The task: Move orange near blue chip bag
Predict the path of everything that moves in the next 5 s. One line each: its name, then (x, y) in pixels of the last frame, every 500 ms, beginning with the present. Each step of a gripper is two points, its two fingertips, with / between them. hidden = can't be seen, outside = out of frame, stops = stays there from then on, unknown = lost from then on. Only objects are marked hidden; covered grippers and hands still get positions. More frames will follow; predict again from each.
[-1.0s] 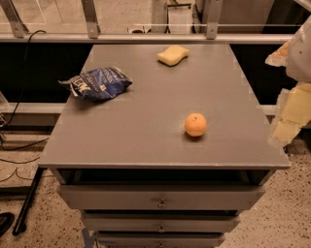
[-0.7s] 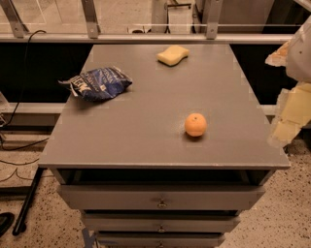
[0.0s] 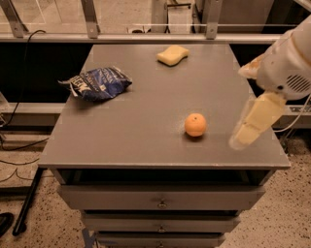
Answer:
orange: (195, 124) (195, 124) (195, 124) (195, 124) (195, 124) (197, 122) (202, 117) (211, 105) (209, 103) (204, 92) (197, 78)
robot gripper: (236, 144)/(241, 72) (204, 156)/(217, 90) (187, 159)/(205, 100) (185, 153)/(202, 104) (183, 141)/(192, 114) (187, 134)/(192, 118) (192, 129)/(196, 114) (201, 116)/(205, 101) (199, 115)/(204, 99) (194, 102)/(198, 88) (187, 88)/(191, 75)

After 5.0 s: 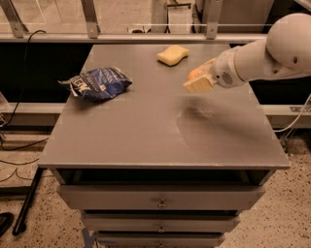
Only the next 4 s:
orange: (197, 78) (179, 77) (162, 77) (150, 77) (142, 79) (141, 81) (140, 83) stops
robot gripper: (187, 88)/(191, 75) (170, 86)/(174, 74) (153, 85)/(157, 73) (141, 86)/(146, 74) (133, 88)/(138, 76) (130, 90)/(139, 74) (126, 97)/(145, 66) (133, 98)/(155, 63) (154, 94)/(179, 58)

